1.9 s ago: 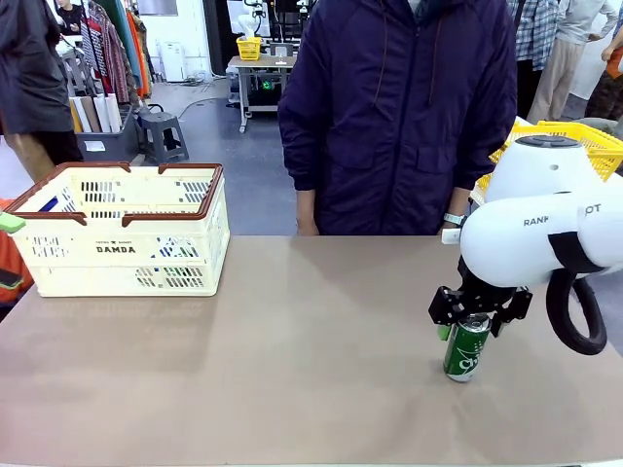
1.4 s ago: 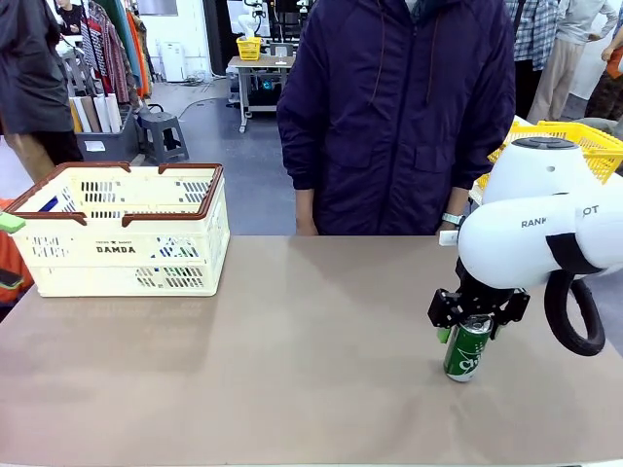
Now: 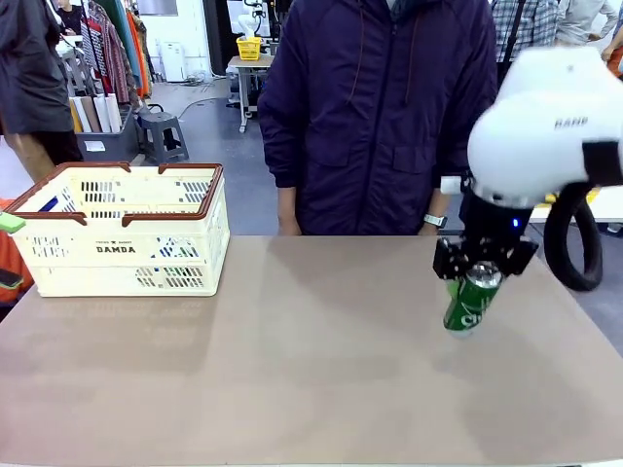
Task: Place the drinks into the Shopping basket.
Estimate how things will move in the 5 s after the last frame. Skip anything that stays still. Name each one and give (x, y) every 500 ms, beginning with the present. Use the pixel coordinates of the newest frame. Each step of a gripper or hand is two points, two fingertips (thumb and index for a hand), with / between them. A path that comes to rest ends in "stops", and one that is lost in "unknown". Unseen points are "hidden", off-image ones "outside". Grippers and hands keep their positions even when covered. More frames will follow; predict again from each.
green soda can: (472, 299) (329, 294) (296, 307) (264, 320) (254, 321) stops
hand on the left: (300, 238)/(292, 251) (288, 239)/(280, 252) stops
hand on the right: (418, 242)/(422, 255) (409, 242)/(414, 255) stops
robot's left gripper: (14, 230)/(14, 281) (14, 230)/(14, 281) (14, 230)/(14, 281) (14, 230)/(14, 281) (14, 230)/(14, 281) (14, 230)/(14, 281) (14, 230)/(13, 281) (14, 231)/(13, 282) (14, 231)/(13, 281) (17, 229)/(15, 280) (221, 190)/(166, 227)
robot's right gripper: (482, 292)/(449, 293) (350, 284)/(320, 288) (270, 309)/(242, 318) (266, 311)/(239, 320) (270, 306)/(231, 319) (273, 279)/(225, 292) (384, 244)/(334, 237) (594, 271)/(592, 226) outside outside outside

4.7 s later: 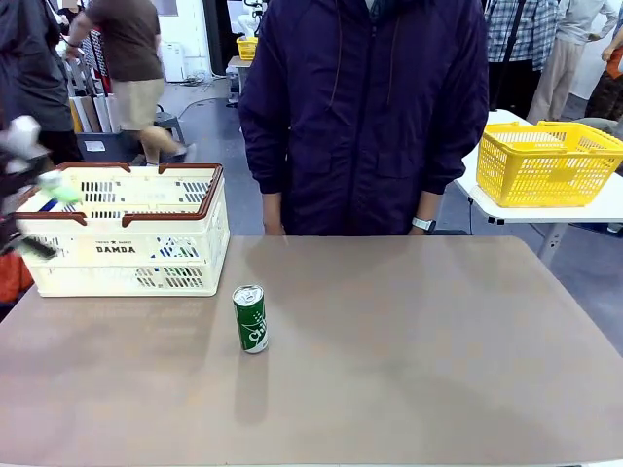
green soda can: (250, 319) (250, 319) (250, 319) (250, 319) (250, 319) (246, 312) (222, 279) (199, 245) (164, 207) (126, 167) (97, 143)
hand on the right: (407, 243)/(412, 256) (408, 243)/(413, 256) (409, 243)/(414, 256) (408, 244)/(413, 256) (407, 244)/(412, 257) (407, 244)/(412, 257) (406, 244)/(411, 257) (405, 244)/(410, 257) (408, 240)/(413, 252) (412, 235)/(417, 246) (415, 232)/(421, 241)
robot's left gripper: (62, 207)/(45, 258) (271, 213)/(212, 234) (283, 260)/(231, 266) (273, 293)/(223, 297) (269, 308)/(222, 309) (268, 310)/(228, 311) (262, 313)/(233, 313) (233, 257)/(201, 256) (143, 169)/(106, 164) (153, 179)/(118, 173) (99, 120)/(68, 119)

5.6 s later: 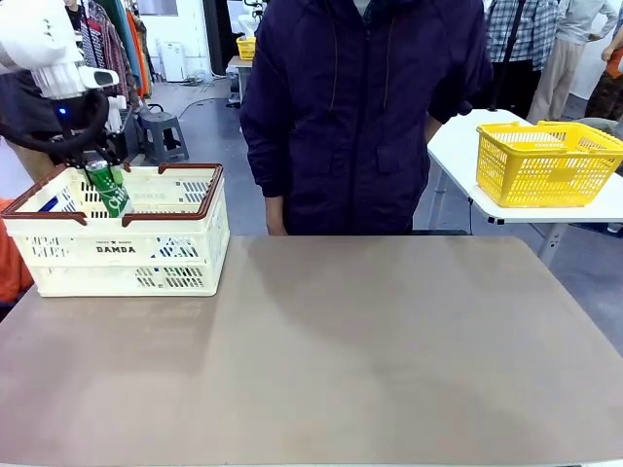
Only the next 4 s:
green soda can: (109, 191) (113, 209) (113, 218) (115, 250) (116, 271) stops
hand on the left: (286, 243)/(279, 256) (286, 244)/(279, 256) (289, 243)/(282, 256) (295, 241)/(287, 253) (304, 239)/(296, 252) (315, 238)/(307, 250) (318, 234)/(309, 246) (307, 232)/(298, 242) (292, 232)/(283, 243)
hand on the right: outside (417, 231)/(420, 241) (406, 236)/(411, 248) (409, 242)/(414, 255) (420, 242)/(425, 255) (427, 241)/(432, 254) (428, 242)/(432, 255) (418, 240)/(423, 253) (406, 239)/(412, 252)
robot's left gripper: (117, 181)/(94, 182) (128, 207)/(104, 206) (123, 213)/(99, 212) (126, 209)/(91, 207) (128, 198)/(87, 195) (122, 146)/(81, 161) (17, 178)/(1, 228) outside outside

